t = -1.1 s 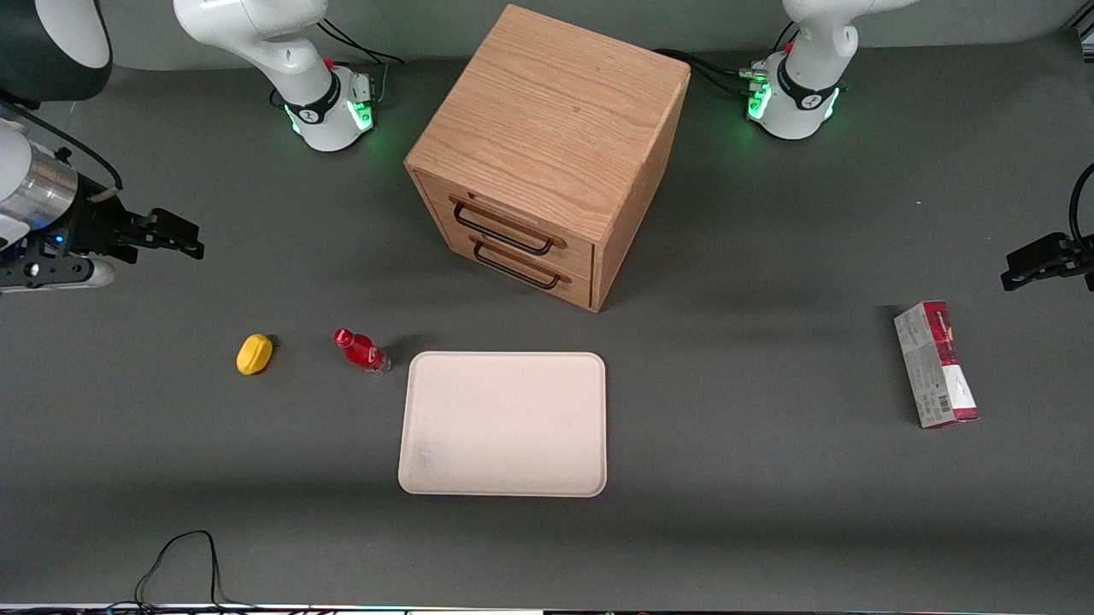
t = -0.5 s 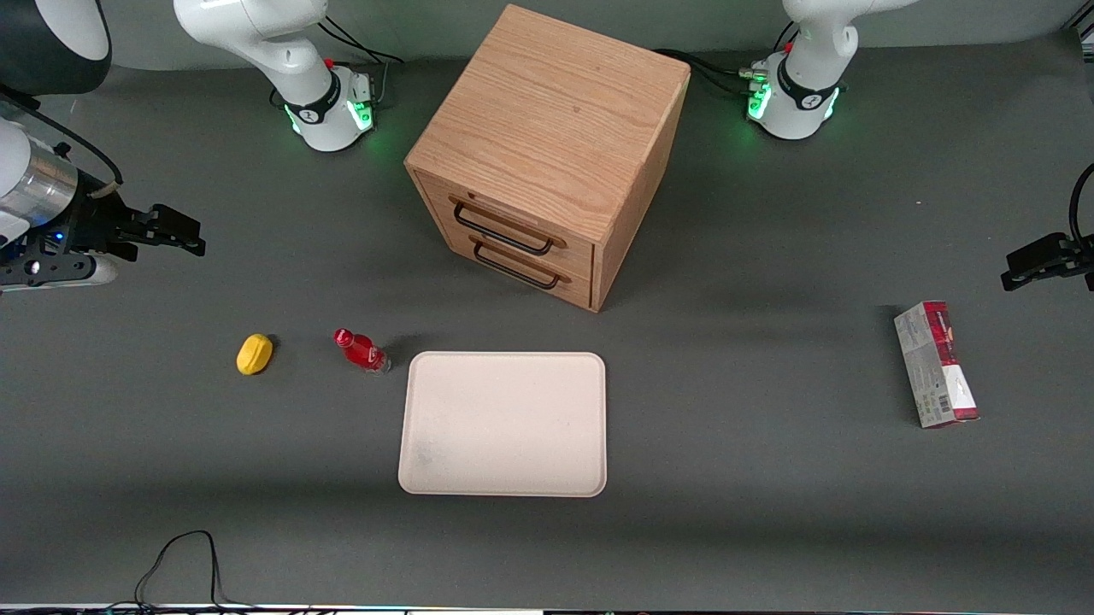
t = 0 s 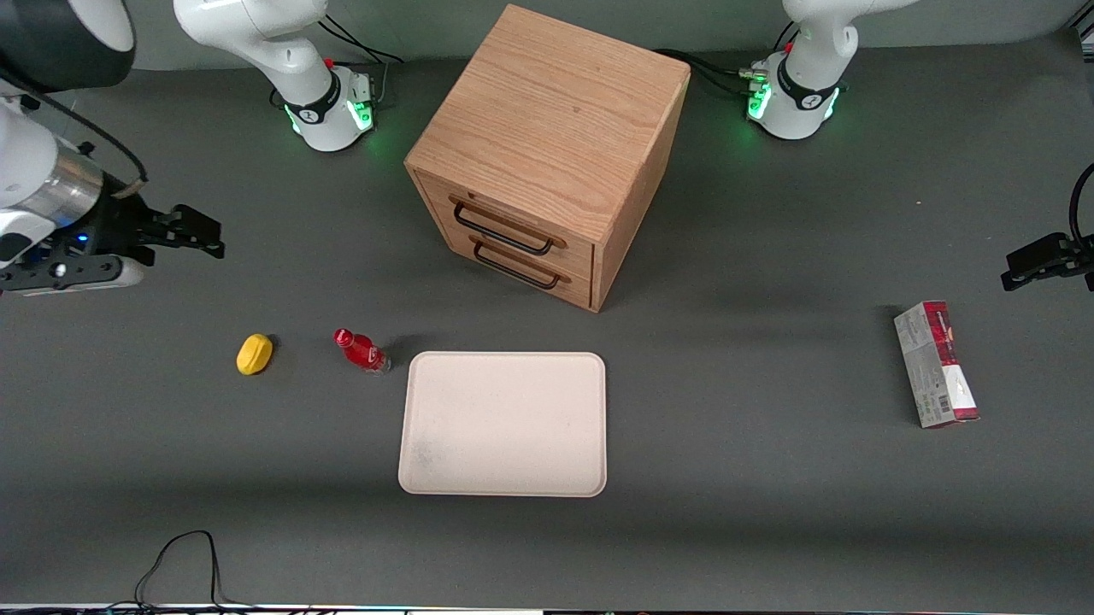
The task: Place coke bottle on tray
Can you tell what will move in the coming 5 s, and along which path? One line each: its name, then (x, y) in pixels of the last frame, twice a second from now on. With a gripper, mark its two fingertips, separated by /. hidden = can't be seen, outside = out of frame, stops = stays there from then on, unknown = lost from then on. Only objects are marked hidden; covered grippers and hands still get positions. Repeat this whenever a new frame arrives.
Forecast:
red coke bottle: (362, 350) (362, 350) (362, 350) (362, 350) (362, 350) (362, 350) (362, 350) (362, 352) (354, 351) (327, 344) (331, 373)
gripper: (155, 259)/(219, 252) (235, 251)/(302, 245) (252, 278)/(316, 275) (297, 331)/(353, 330) (316, 346)/(368, 344) (321, 343)/(371, 342) (323, 343)/(369, 342) (340, 343)/(357, 343) (334, 344)/(351, 343) (297, 332)/(316, 333) (237, 330)/(257, 332)

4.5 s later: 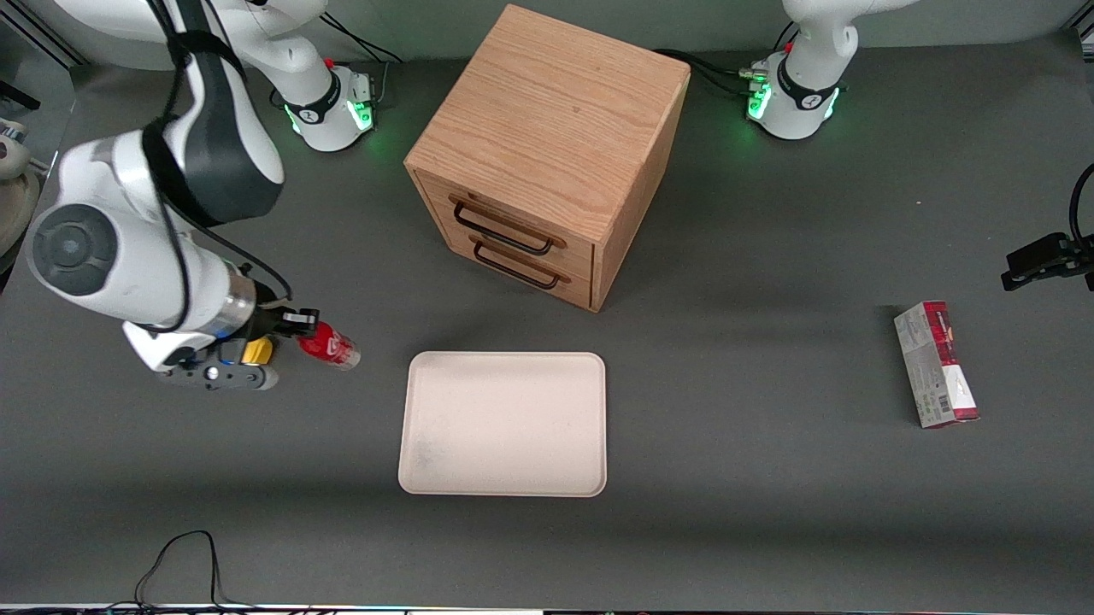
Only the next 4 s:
red coke bottle: (325, 343) (331, 375) (353, 414) (398, 450) (414, 450) stops
gripper: (293, 331)/(312, 332) (238, 333)/(258, 335) (327, 410)/(344, 415) (382, 439)/(397, 445) (393, 438)/(408, 444) (384, 434)/(417, 448) (375, 431)/(422, 450) (305, 383)/(361, 392) (206, 298)/(263, 298)

